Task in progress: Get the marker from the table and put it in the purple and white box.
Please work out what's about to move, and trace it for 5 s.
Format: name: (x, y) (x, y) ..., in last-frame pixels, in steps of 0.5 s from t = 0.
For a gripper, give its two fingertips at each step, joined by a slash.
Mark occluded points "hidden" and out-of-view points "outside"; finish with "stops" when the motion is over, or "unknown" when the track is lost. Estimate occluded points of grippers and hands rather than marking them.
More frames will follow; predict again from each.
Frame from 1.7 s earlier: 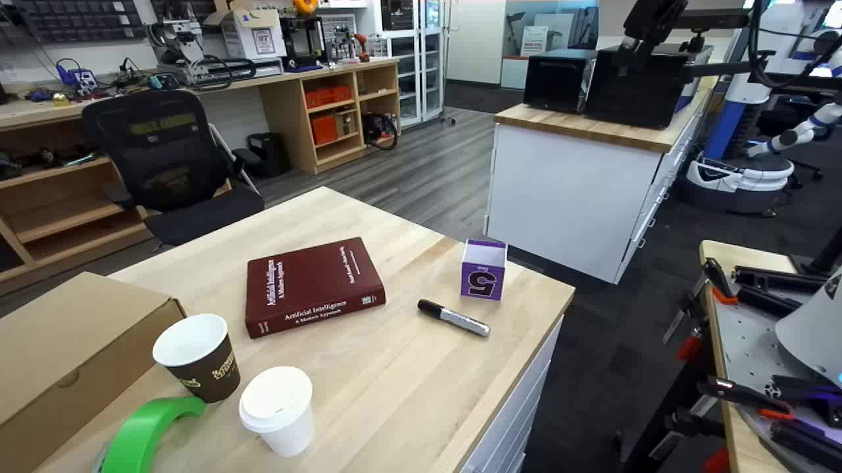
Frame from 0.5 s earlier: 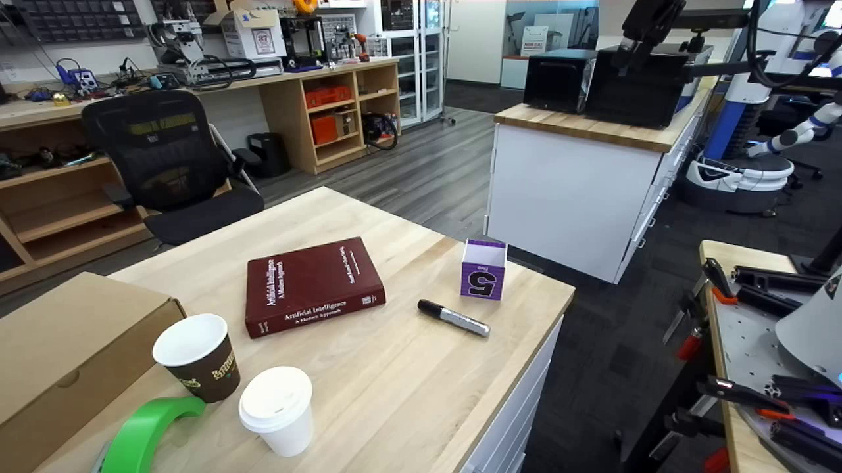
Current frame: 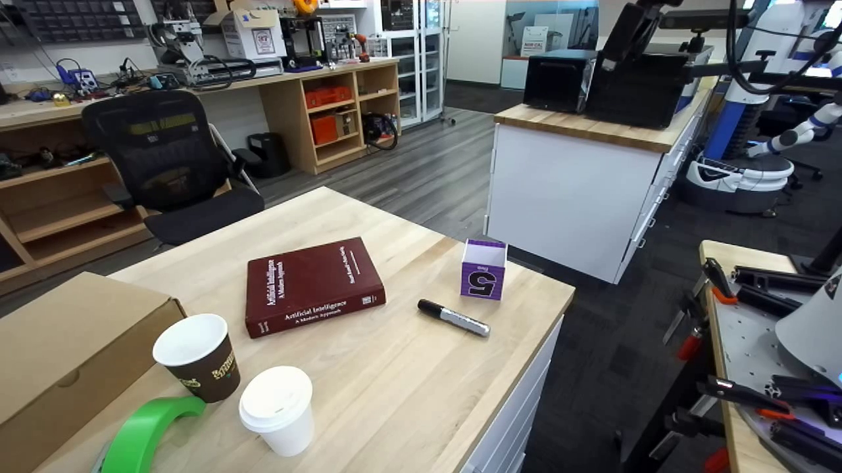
gripper: (615, 80)/(600, 85) (582, 107)/(567, 118) (555, 132)/(537, 147) (525, 137)/(503, 154) (524, 139)/(502, 156) (519, 152)/(498, 168) (502, 191)/(482, 212) (465, 228)/(440, 253) (440, 253)/(412, 280) (447, 268)/(420, 294) (454, 277)/(427, 304)

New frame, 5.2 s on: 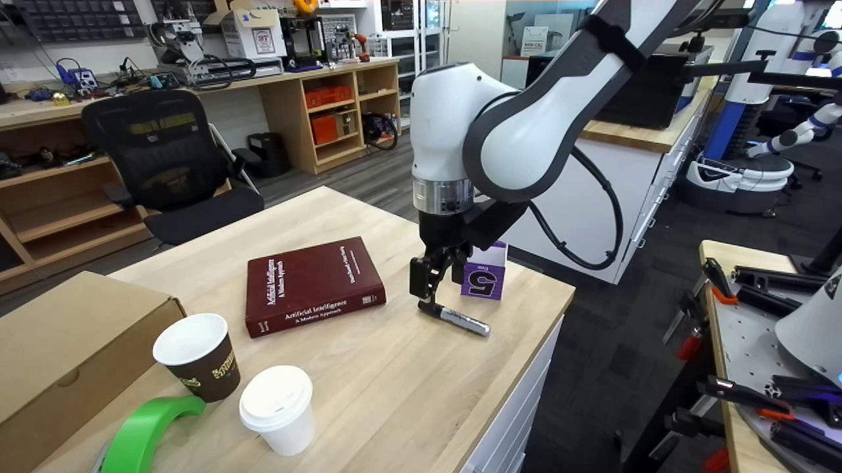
black and silver marker: (454, 318) (454, 318) (454, 318) (454, 318) (454, 318) (453, 318) (446, 314) (432, 273) (426, 231) (440, 205) (465, 206)
gripper: (456, 282)/(430, 308) (461, 290)/(436, 318) (465, 298)/(441, 326) (466, 303)/(444, 331) (468, 309)/(447, 335) (460, 318)/(451, 330) (454, 316)/(449, 323) (438, 279)/(433, 286) (429, 234)/(423, 240) (444, 206)/(439, 210) (471, 211)/(467, 216)

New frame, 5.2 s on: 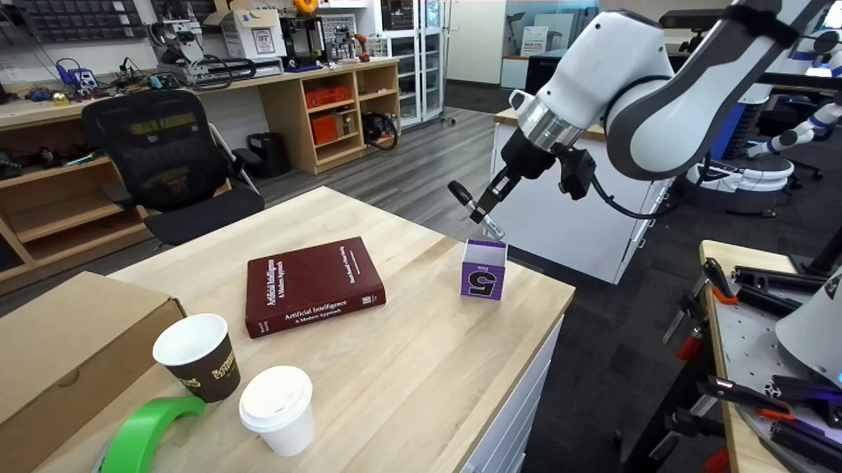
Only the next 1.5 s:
black and silver marker: (476, 210) (478, 217) (476, 223) (471, 229)
gripper: (479, 214)/(475, 218) (482, 218)/(479, 223) (478, 229)/(475, 234) (472, 232)/(468, 237)

